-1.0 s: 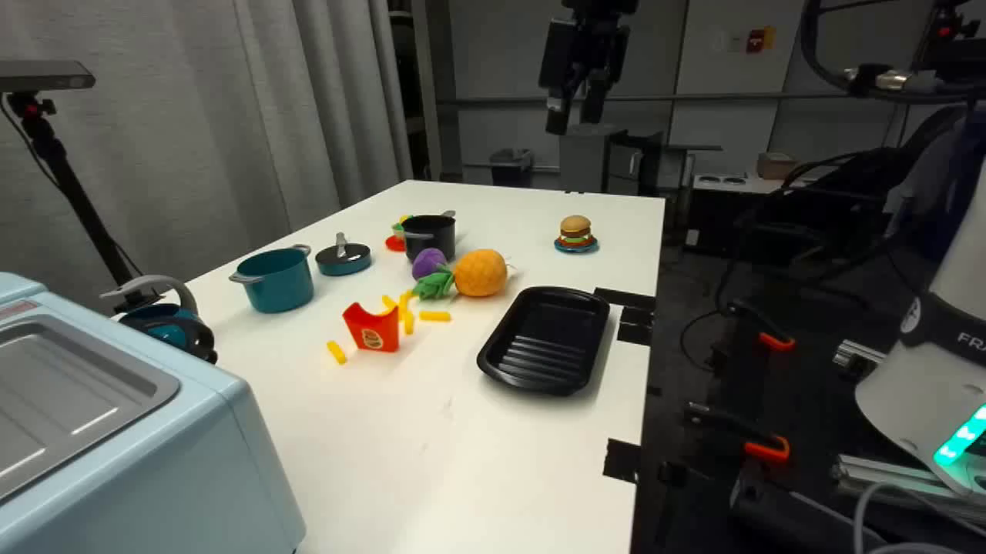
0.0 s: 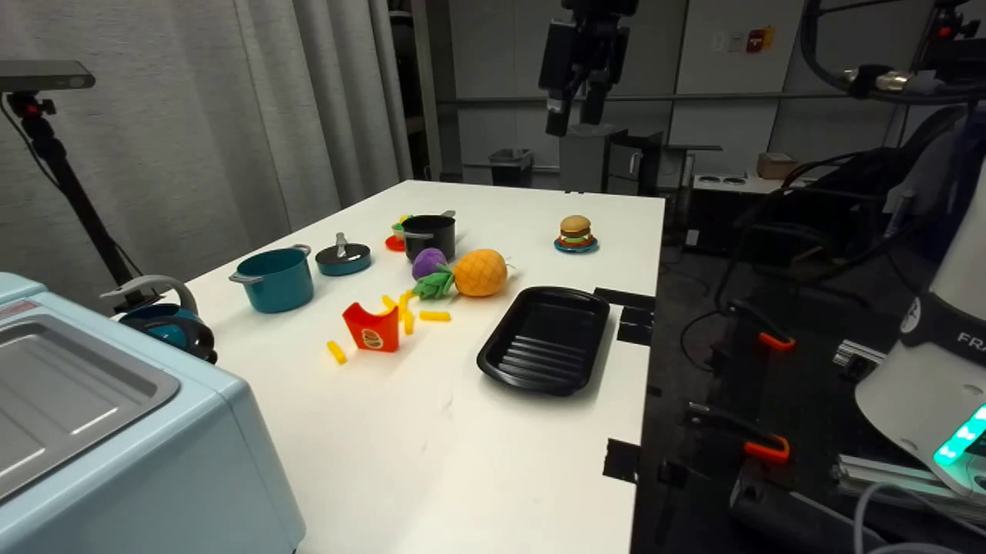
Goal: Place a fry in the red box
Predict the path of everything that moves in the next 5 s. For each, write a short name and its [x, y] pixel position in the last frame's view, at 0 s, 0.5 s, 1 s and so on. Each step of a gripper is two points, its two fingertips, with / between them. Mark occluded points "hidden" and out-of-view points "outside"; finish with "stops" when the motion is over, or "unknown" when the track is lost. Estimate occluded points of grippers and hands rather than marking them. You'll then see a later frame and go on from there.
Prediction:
gripper: [588, 122]/[556, 134] [586, 132]/[554, 146] [553, 189]/[524, 210] [507, 228]/[480, 250] [478, 250]/[455, 272] [466, 257]/[442, 279] [465, 265]/[443, 288] [464, 286]/[447, 312] [456, 298]/[440, 326] [447, 303]/[432, 329] [439, 306]/[433, 316]

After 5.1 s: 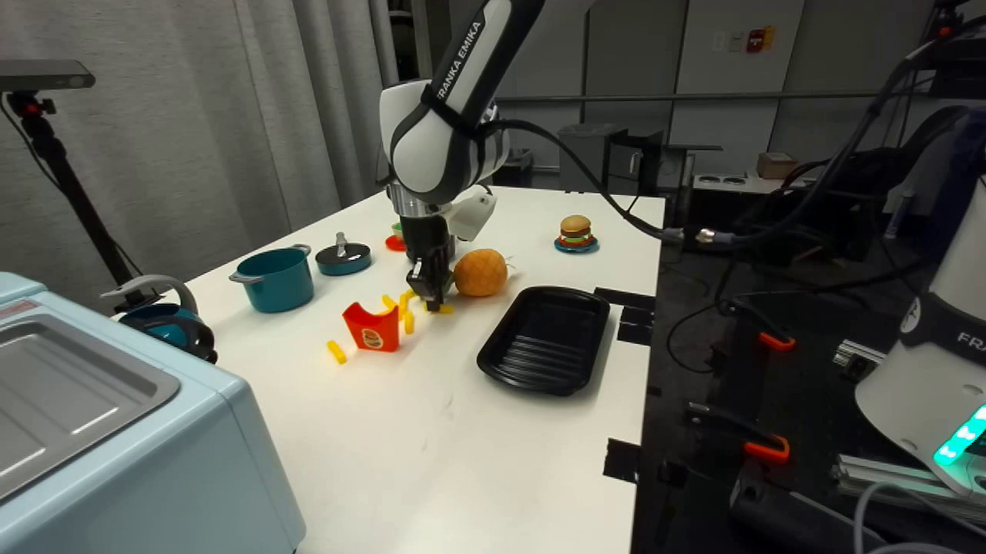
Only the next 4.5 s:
yellow toy fry: [437, 308] [432, 298] [391, 285] [368, 293] [352, 303] hidden hidden hidden hidden hidden
gripper: [438, 304]/[434, 309] [433, 295]/[430, 299] [392, 280]/[389, 284] [354, 294]/[350, 298] [346, 303]/[341, 307] [347, 302]/[342, 307] [354, 288]/[334, 309] [357, 276]/[328, 303] [357, 257]/[327, 283] [363, 242]/[333, 266]

